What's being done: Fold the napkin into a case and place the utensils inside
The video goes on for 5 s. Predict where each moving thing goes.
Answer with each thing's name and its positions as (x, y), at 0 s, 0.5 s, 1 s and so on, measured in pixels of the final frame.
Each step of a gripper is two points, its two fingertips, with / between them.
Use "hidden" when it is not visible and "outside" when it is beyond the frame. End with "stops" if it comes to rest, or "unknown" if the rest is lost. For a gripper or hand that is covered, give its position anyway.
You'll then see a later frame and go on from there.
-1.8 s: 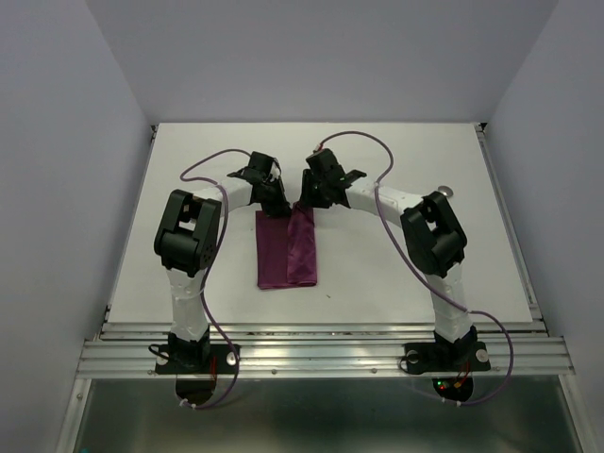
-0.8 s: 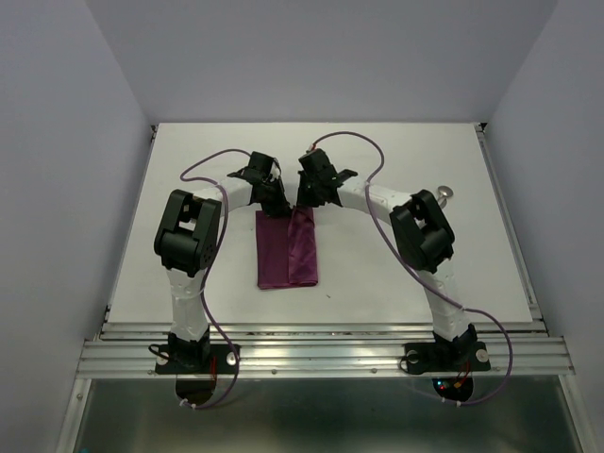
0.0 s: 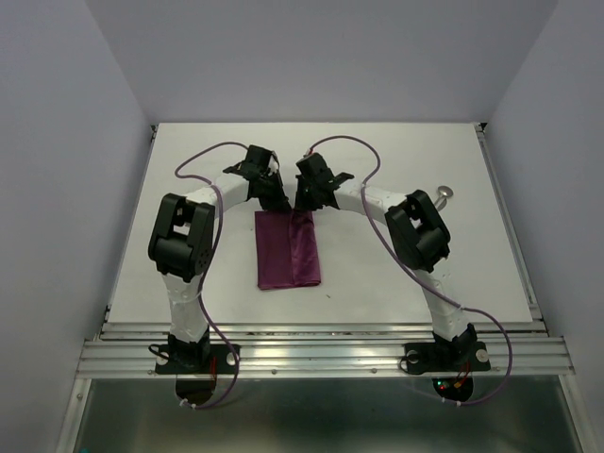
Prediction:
robot's right gripper: (297, 207)/(297, 207) (296, 207)/(296, 207) (296, 207)/(296, 207) (302, 204)/(302, 204) (306, 212)/(306, 212) (314, 239)/(314, 239) (305, 225)/(305, 225) (303, 236)/(303, 236) (305, 249)/(305, 249) (298, 273)/(298, 273) (305, 266)/(305, 266)

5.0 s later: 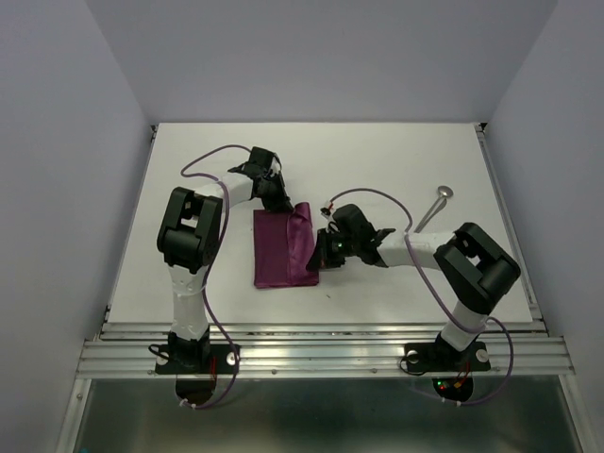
robot's left gripper: (292, 209)/(292, 209) (289, 199)/(289, 199) (284, 197)/(284, 197) (247, 216)/(261, 210) (245, 226)/(258, 221) (260, 219)/(260, 219) (265, 215)/(265, 215) (278, 209)/(279, 209) (244, 211)/(262, 204) (246, 219)/(260, 213) (258, 219)/(259, 219)
robot's right gripper: (305, 268)/(305, 268) (305, 269)/(305, 269) (310, 261)/(310, 261) (307, 209)/(307, 209) stops

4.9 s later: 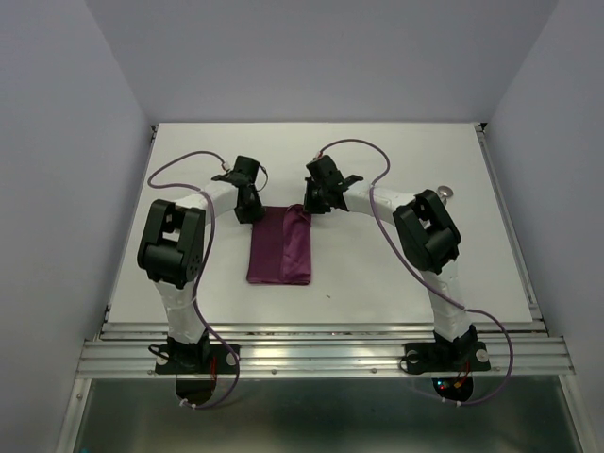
purple napkin: (280, 245) (282, 247) (286, 249) (289, 249) (290, 249) (286, 247) (286, 247) (288, 247) stops
robot's left gripper: (253, 221)/(260, 219) (259, 218)/(259, 218) (279, 212)/(279, 212) (292, 212)/(292, 212) (296, 213)/(296, 213) (253, 223)/(269, 217) (255, 280)/(267, 275) (264, 277)/(264, 277) (284, 260)/(284, 260) (278, 261)/(299, 260) (245, 233)/(258, 228)

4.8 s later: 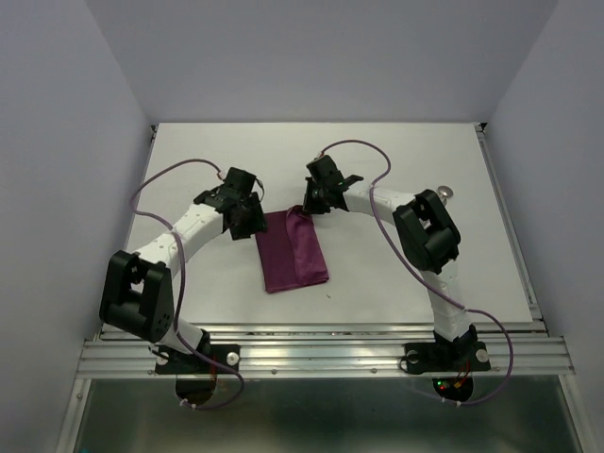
purple napkin: (292, 249) (292, 249) (291, 248) (287, 247) (281, 245) (280, 245) (279, 245) (278, 245) (279, 246) (283, 249) (288, 251)
robot's left gripper: (251, 235)/(265, 231) (250, 240)/(260, 237) (258, 235)/(260, 234) (261, 227)/(261, 227) (269, 217)/(275, 215) (250, 226)/(264, 222) (255, 227)/(261, 225) (259, 223)/(259, 223) (265, 219)/(265, 219) (286, 217)/(286, 217) (294, 225)/(294, 225)

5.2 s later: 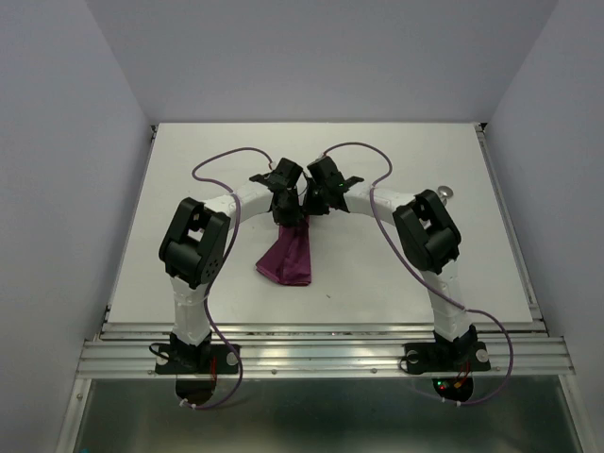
robot's left gripper: (296, 224)/(296, 224) (299, 225)/(299, 225) (301, 224)/(301, 224) (302, 225)/(302, 225) (302, 224)/(302, 224) (302, 224)/(302, 224) (291, 222)/(310, 223) (255, 226)/(277, 223) (256, 252)/(271, 248) (260, 257)/(271, 254) (265, 258)/(265, 258)
robot's right gripper: (302, 212)/(302, 212) (308, 214)/(315, 216) (308, 217)/(323, 226) (304, 215)/(320, 225) (299, 206)/(313, 214) (306, 211)/(308, 212) stops

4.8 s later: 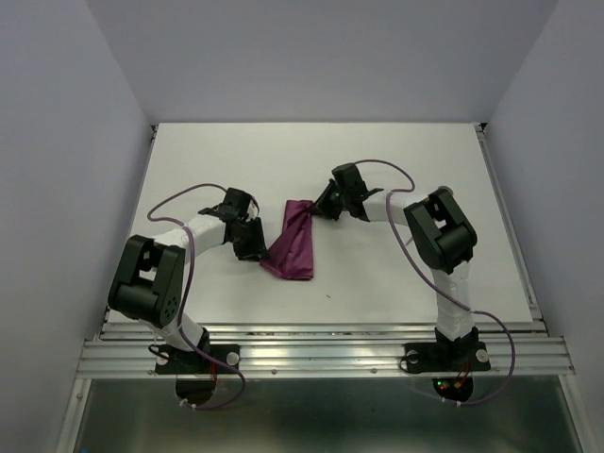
robot's left gripper: (260, 259)/(268, 256) (268, 254)/(268, 254) (279, 249)/(279, 249) (309, 259)/(309, 259) (306, 256)/(320, 257) (298, 225)/(301, 225) (293, 246)/(293, 246) (298, 245)/(298, 245) (299, 244)/(299, 244) (300, 242)/(300, 242) (303, 222)/(303, 222)
robot's right gripper: (310, 210)/(310, 210) (311, 209)/(311, 209) (312, 208)/(312, 208) (312, 208)/(312, 208) (312, 208)/(312, 208) (312, 208)/(312, 208) (312, 209)/(313, 210) (311, 212)/(324, 222) (304, 230)/(316, 237) (311, 243)/(311, 243) (308, 245)/(308, 245)

